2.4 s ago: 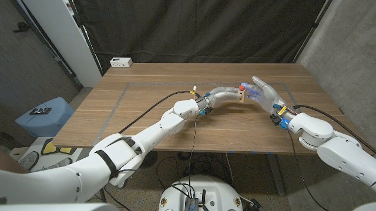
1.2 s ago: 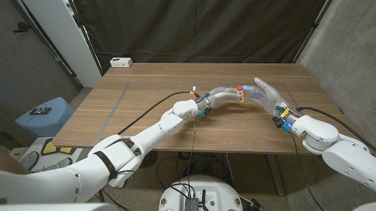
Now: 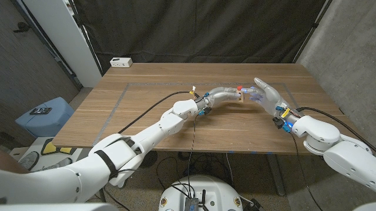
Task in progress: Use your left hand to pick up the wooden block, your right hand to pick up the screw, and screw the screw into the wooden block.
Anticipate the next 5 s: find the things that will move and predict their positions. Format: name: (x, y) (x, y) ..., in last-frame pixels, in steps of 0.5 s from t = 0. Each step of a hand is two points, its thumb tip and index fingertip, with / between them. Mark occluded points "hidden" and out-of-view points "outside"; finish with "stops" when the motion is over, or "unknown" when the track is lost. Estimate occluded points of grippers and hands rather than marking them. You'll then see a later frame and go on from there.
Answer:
right robot hand: (255, 78)/(241, 90) (257, 77)/(244, 87) (257, 75)/(245, 85) (256, 74)/(245, 83) (254, 73)/(243, 82) (252, 74)/(241, 81) (252, 74)/(241, 83) stops

